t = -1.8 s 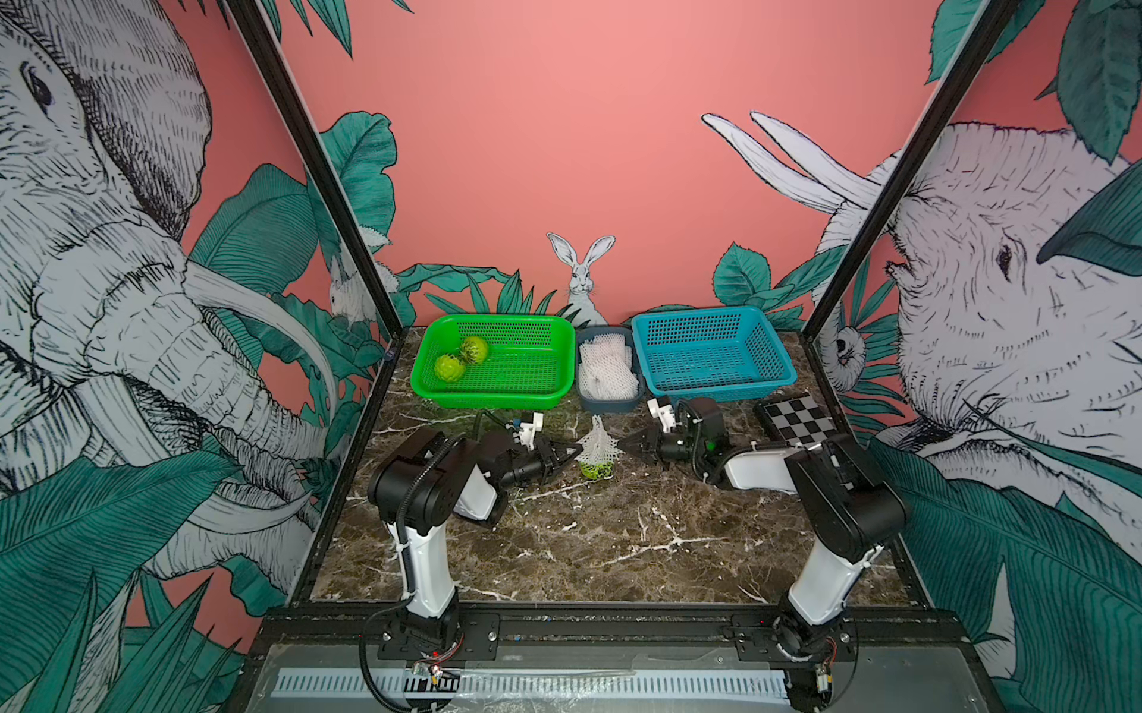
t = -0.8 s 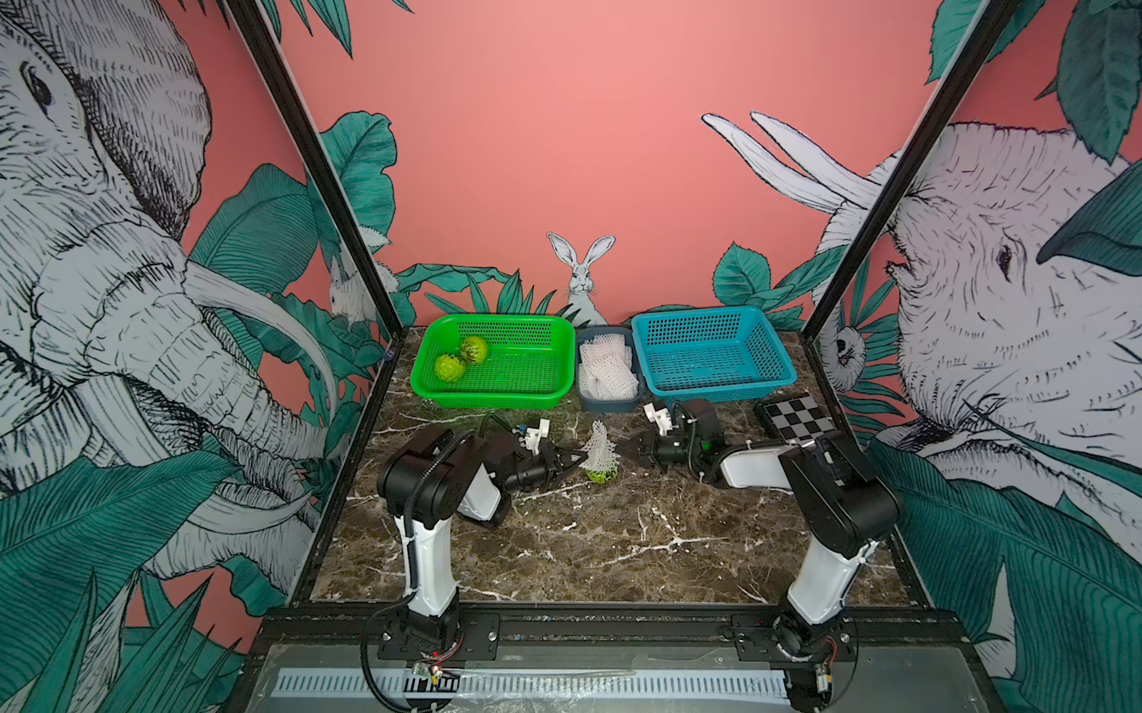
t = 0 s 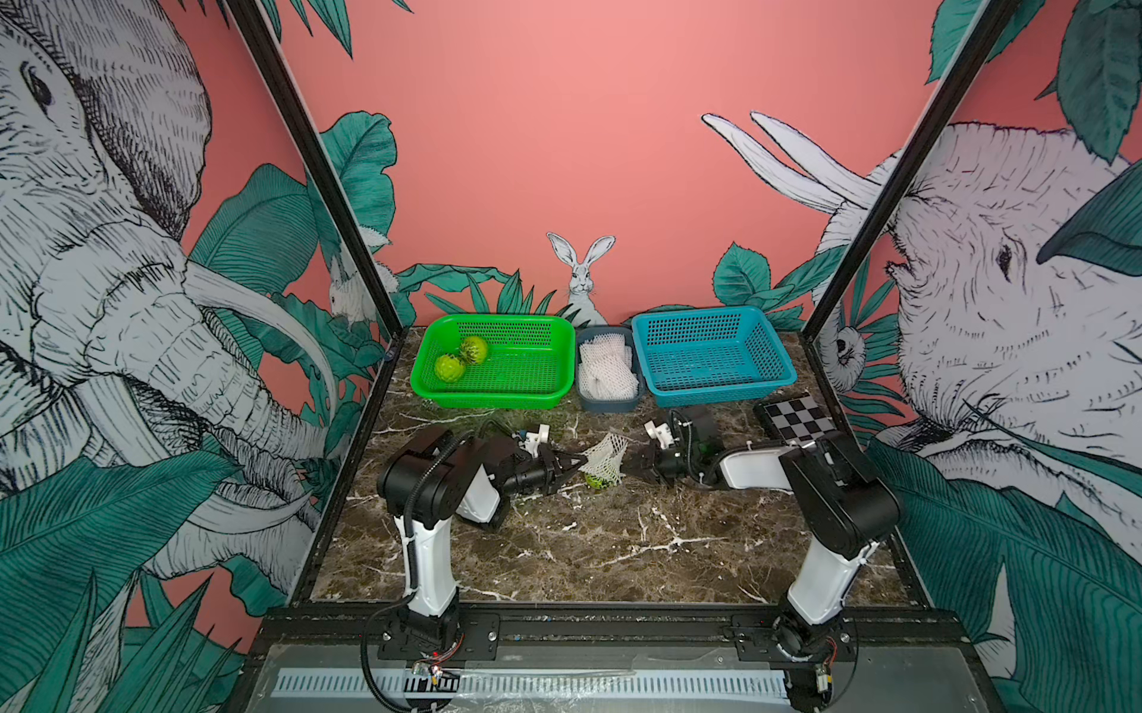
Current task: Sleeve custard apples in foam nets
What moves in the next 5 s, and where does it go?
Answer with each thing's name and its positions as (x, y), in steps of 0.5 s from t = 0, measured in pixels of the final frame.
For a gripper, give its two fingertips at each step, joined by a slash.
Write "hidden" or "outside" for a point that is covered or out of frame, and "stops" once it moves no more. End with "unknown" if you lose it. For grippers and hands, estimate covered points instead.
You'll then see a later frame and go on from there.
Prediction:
green custard apple: (600, 472) (598, 474) (608, 471) (611, 469) (614, 468) (617, 465) (617, 463) (619, 460) stops
right gripper: (621, 463)/(621, 469) (619, 465)/(619, 471) (625, 467)/(625, 472) (628, 466)/(628, 472) (632, 466)/(632, 471) (635, 463)/(635, 468) (637, 460)/(637, 465) (641, 446)/(641, 453) stops

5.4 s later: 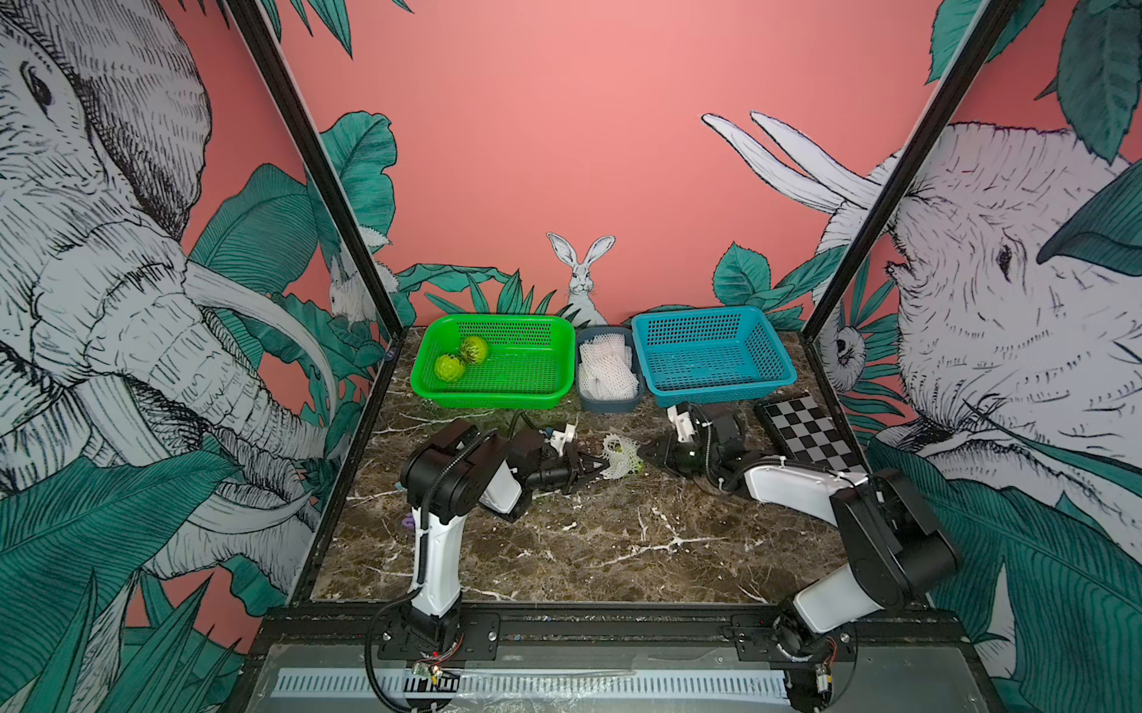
green custard apple: (626, 460) (627, 458) (628, 455) (626, 448) (623, 443) (619, 440) stops
white foam net: (619, 456) (622, 457) (625, 457) (626, 451) (623, 445) (618, 441) (620, 438) (621, 434) (622, 430) (629, 403) (650, 364)
left gripper: (610, 462)/(610, 467) (611, 461)/(611, 466) (612, 459)/(612, 464) (612, 454)/(612, 459) (610, 450)/(610, 455) (607, 446)/(607, 451) (609, 442)/(609, 447) (609, 437)/(609, 442) (610, 432)/(610, 437) (615, 405)/(615, 410) (633, 364)/(633, 369)
right gripper: (637, 449)/(637, 455) (643, 451)/(643, 457) (648, 451)/(648, 457) (651, 444)/(651, 451) (650, 439)/(650, 446) (646, 430)/(646, 438) (649, 418)/(649, 429) (647, 417)/(647, 429) (645, 416)/(645, 428) (666, 405)/(667, 415) (683, 376)/(683, 389)

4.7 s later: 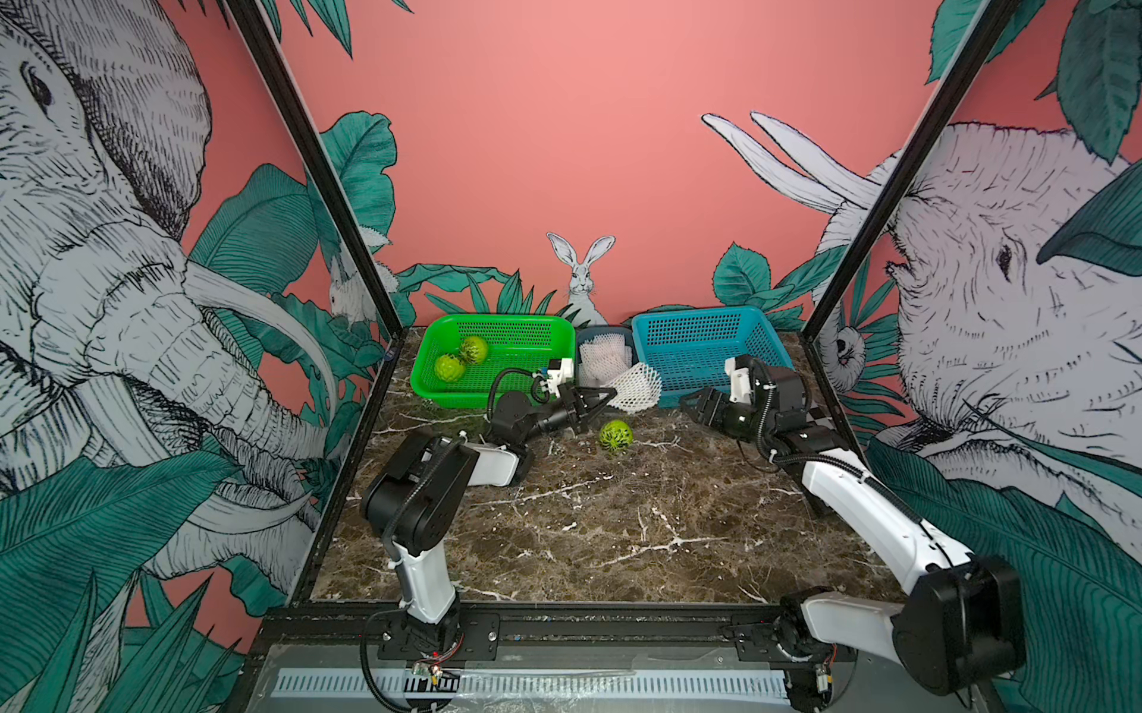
white foam net: (633, 387) (660, 348) (664, 341) (663, 342) (662, 340) (664, 335) (658, 335) (660, 339) (665, 335) (663, 334) (657, 341)
left gripper: (617, 389)/(617, 394) (643, 347)/(643, 352) (644, 335)/(644, 347) (640, 331)/(640, 352) (637, 328)/(637, 355) (646, 330)/(646, 335) (642, 328)/(642, 333) (648, 330)/(648, 335) (646, 329)/(646, 335) (640, 331)/(640, 336) (633, 340)/(633, 345)
right gripper: (680, 397)/(682, 406) (686, 362)/(685, 378) (692, 348)/(690, 363) (698, 340)/(697, 351) (705, 333)/(703, 340) (708, 333)/(707, 342) (699, 328)/(698, 335) (685, 330)/(683, 337) (686, 328)/(684, 334) (685, 325)/(683, 332) (676, 332)/(675, 340)

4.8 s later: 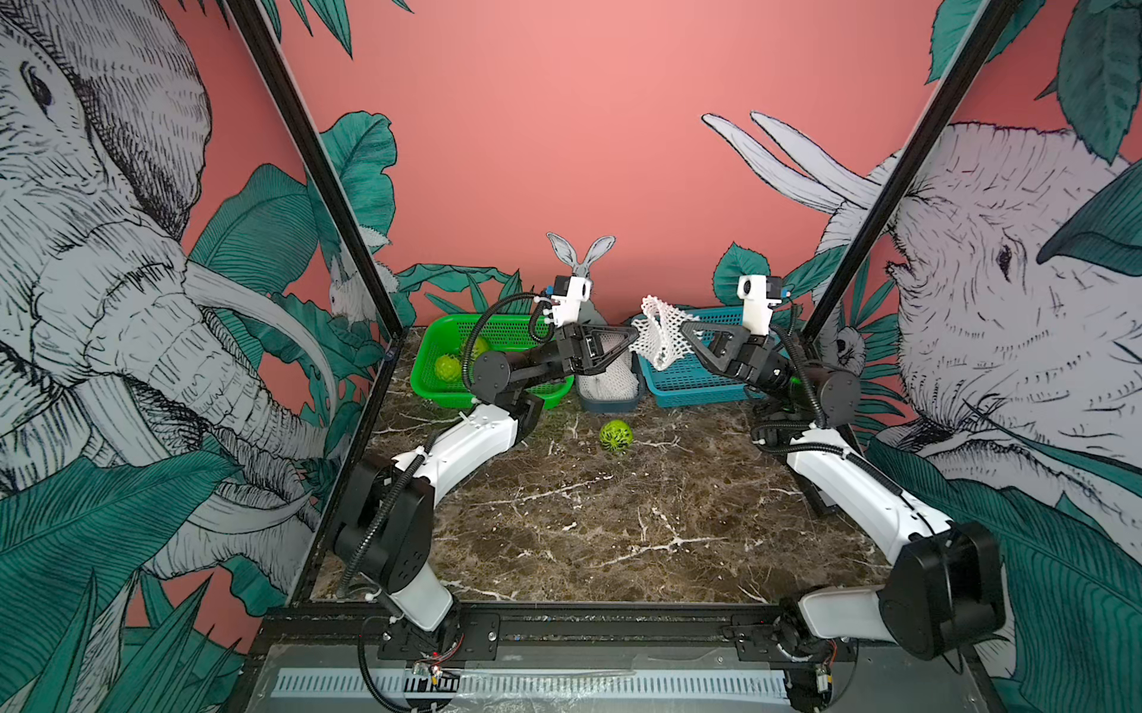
white foam net: (662, 332) (649, 355) (635, 379) (624, 400) (621, 411) (619, 417) stops
left gripper: (637, 330)/(637, 335) (627, 355)/(627, 360) (617, 379)/(617, 385) (608, 401)/(608, 406) (607, 410)/(607, 415) (606, 415)/(606, 420) (604, 417)/(604, 422) (603, 419)/(603, 424) (601, 424)/(601, 430) (603, 415)/(603, 421) (602, 425)/(602, 430)
right gripper: (682, 323)/(680, 330) (668, 347)/(667, 355) (654, 371)/(654, 379) (641, 393)/(643, 402) (637, 406)/(638, 414) (636, 414)/(636, 421) (636, 418)/(636, 424) (637, 421)/(637, 426) stops

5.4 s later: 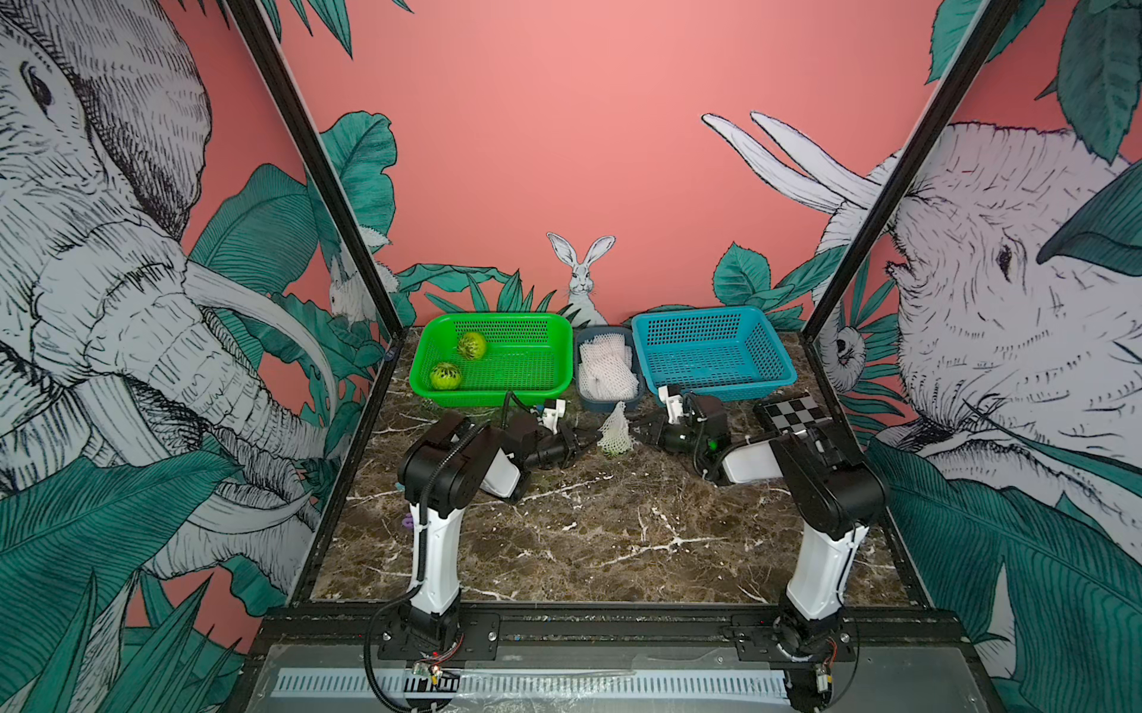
green custard apple: (614, 438) (612, 449) (617, 460) (621, 467) stops
white foam net: (614, 430) (610, 440) (616, 451) (620, 461) (621, 467) stops
left gripper: (601, 431)/(601, 437) (594, 447)/(594, 453) (598, 460)/(598, 465) (600, 465)/(600, 471) stops
right gripper: (628, 428)/(628, 433) (630, 437)/(630, 442) (637, 449)/(637, 456) (641, 460)/(641, 467) (641, 465)/(641, 472) (637, 464)/(637, 472) (644, 460)/(644, 467) (638, 460)/(643, 474) (623, 460)/(634, 484) (610, 463)/(624, 490) (607, 467)/(621, 494)

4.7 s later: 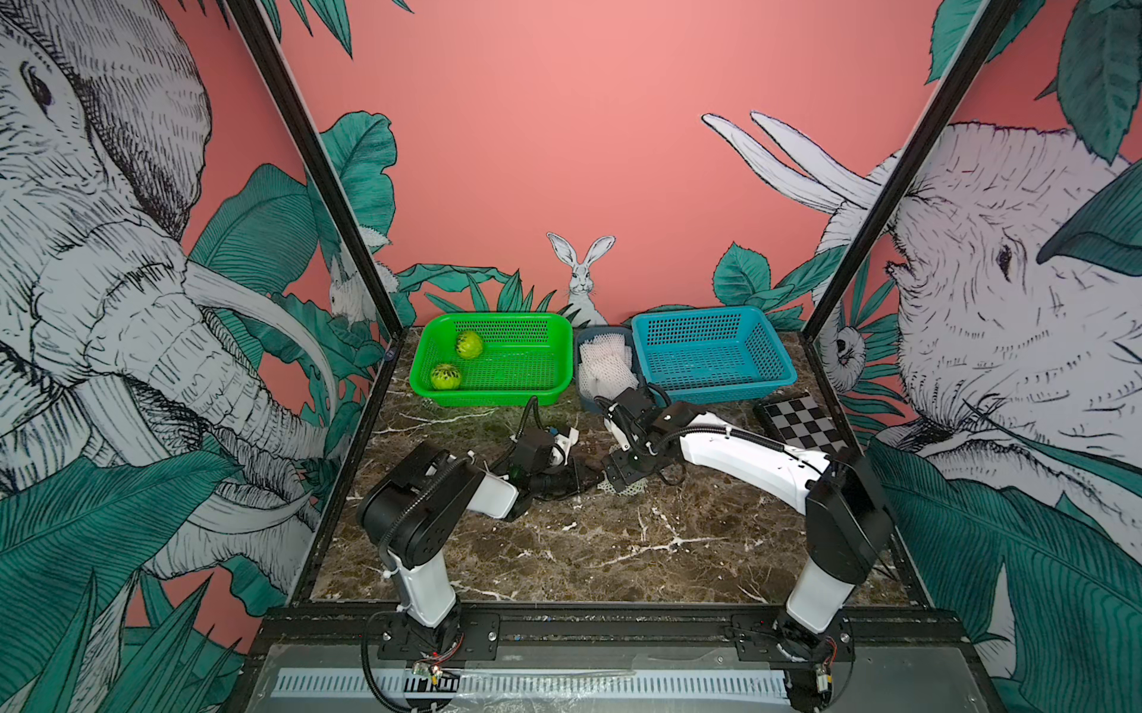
green custard apple: (626, 474) (626, 474) (626, 473) (626, 473) (626, 474) (626, 474) (626, 474) (627, 474) (630, 472) (628, 431) (628, 383)
white foam net: (621, 471) (621, 471) (621, 471) (622, 472) (623, 472) (623, 472) (623, 472) (624, 472) (628, 472) (625, 431) (623, 383)
left gripper: (605, 472)/(605, 478) (605, 472)/(605, 478) (606, 472)/(606, 478) (607, 472)/(607, 478) (607, 472)/(607, 478) (605, 474)/(605, 479) (605, 476)/(605, 481) (606, 475)/(606, 480) (610, 471)/(610, 476) (578, 428)/(578, 440) (567, 414)/(564, 426)
right gripper: (605, 465)/(619, 492) (608, 469)/(623, 496) (610, 471)/(624, 499) (607, 466)/(620, 493) (603, 463)/(616, 490) (601, 462)/(614, 488) (603, 463)/(616, 490) (605, 463)/(617, 489) (616, 458)/(623, 483) (617, 426)/(628, 446) (621, 376)/(632, 394)

